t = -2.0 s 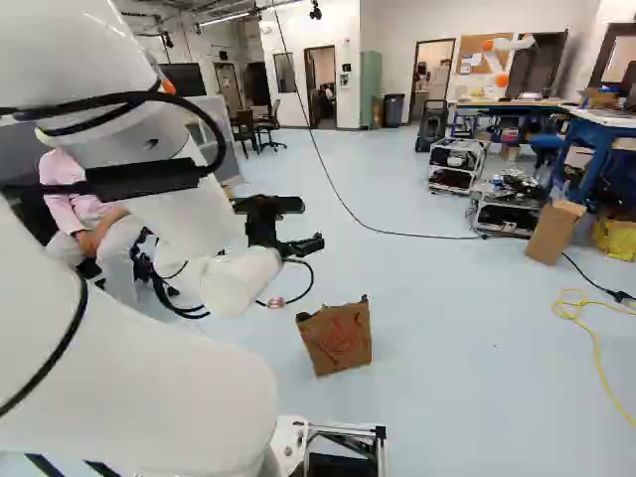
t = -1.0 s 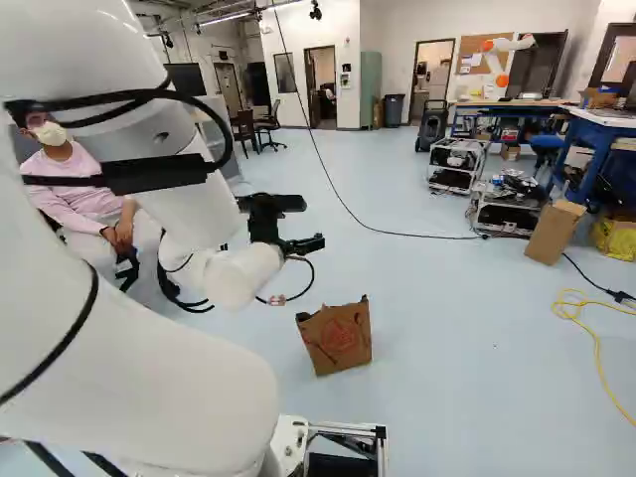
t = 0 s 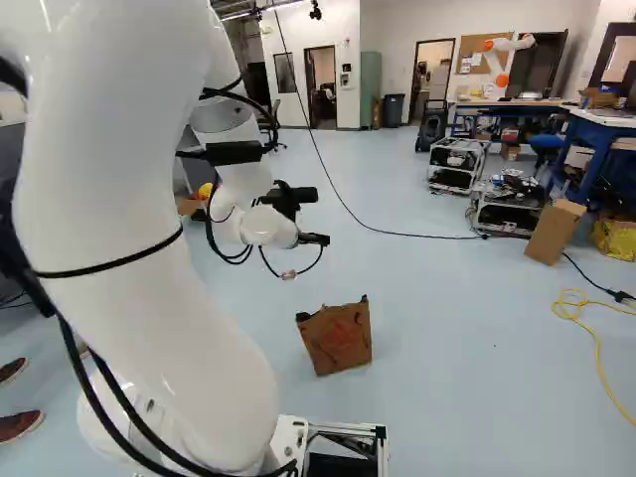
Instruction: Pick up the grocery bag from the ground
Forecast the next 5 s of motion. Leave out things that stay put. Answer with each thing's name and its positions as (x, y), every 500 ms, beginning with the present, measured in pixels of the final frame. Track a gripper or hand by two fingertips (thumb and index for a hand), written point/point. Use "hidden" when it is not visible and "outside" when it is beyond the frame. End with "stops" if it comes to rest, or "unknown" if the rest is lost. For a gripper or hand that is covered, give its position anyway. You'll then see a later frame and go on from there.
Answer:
human hand on the left: outside (107, 237)/(110, 248) (111, 238)/(114, 250) (115, 236)/(118, 248) (115, 237)/(119, 249) (87, 226)/(92, 233) (75, 226)/(71, 237) stops
human hand on the right: outside outside (111, 238)/(114, 252) (113, 236)/(117, 250) (114, 236)/(118, 251) (104, 226)/(103, 236) (83, 228)/(80, 239) (78, 229)/(75, 240) (77, 229)/(74, 240) (77, 231)/(76, 241) (79, 236)/(80, 246)
robot's right gripper: (287, 244)/(324, 244) (301, 244)/(336, 246) (313, 243)/(346, 246) (317, 247)/(343, 264) (321, 248)/(337, 270) (324, 251)/(339, 271) (340, 259)/(351, 280) (344, 273)/(354, 295) (345, 284)/(355, 306) (345, 295)/(354, 317) (345, 305)/(354, 327)

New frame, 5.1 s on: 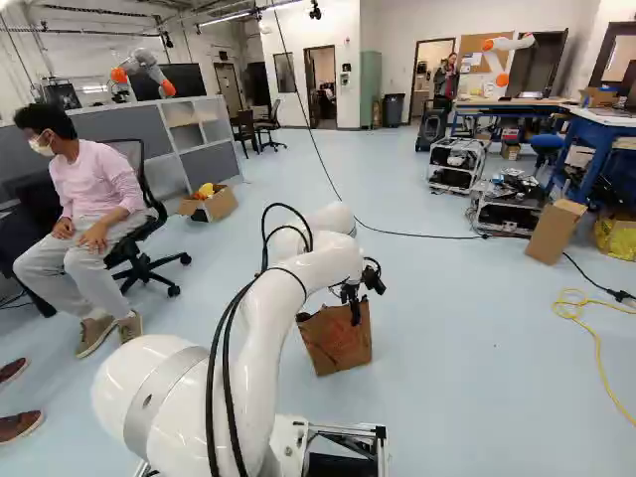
brown paper grocery bag: (337, 337) (337, 337) (337, 337) (337, 337) (339, 335) (343, 328) (345, 319) (348, 308) (353, 291) (359, 272) (365, 252)
human hand on the left: (72, 228)/(70, 236) (74, 226)/(72, 234) (75, 226)/(74, 234) (77, 226)/(76, 235) (78, 227)/(78, 236) (82, 228)/(83, 236) (86, 228)/(87, 236) stops
human hand on the right: (79, 237)/(81, 247) (83, 235)/(84, 245) (84, 234)/(84, 244) (88, 233)/(89, 243) (93, 232)/(95, 242) (100, 230)/(104, 240) (106, 229)/(112, 238) (111, 228)/(117, 236) stops
robot's right gripper: (345, 306)/(354, 328) (345, 306)/(354, 328) (345, 306)/(354, 328) (347, 314)/(351, 325) (350, 317)/(350, 318) (352, 311)/(353, 313) (353, 304)/(354, 305) (356, 290)/(357, 291) (361, 273)/(361, 275) (365, 255)/(366, 256) (369, 234)/(370, 236)

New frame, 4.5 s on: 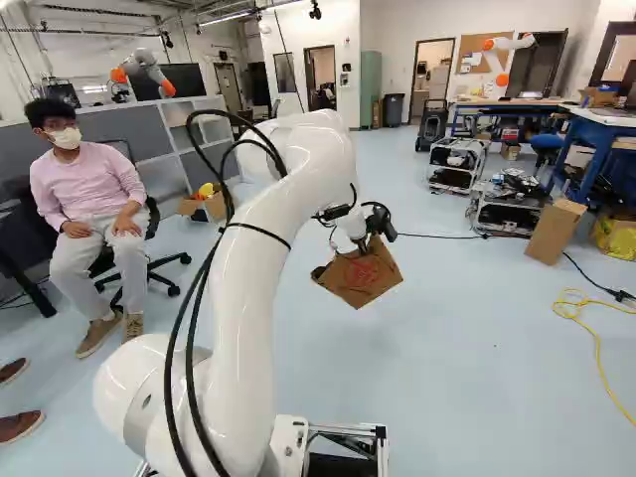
brown paper grocery bag: (359, 272) (365, 252) (371, 232) (373, 221) (370, 224) (364, 226) (359, 228) (348, 231) (329, 238) (314, 248) (306, 255)
robot's right gripper: (365, 255)/(366, 256) (369, 234)/(370, 236) (374, 211)/(375, 213) (378, 193)/(379, 195) (373, 197)/(374, 199) (371, 198)/(372, 200) (362, 200)/(363, 201) (347, 204)/(348, 205) (326, 213)/(328, 214) (310, 223)/(312, 224) (300, 231)/(303, 231)

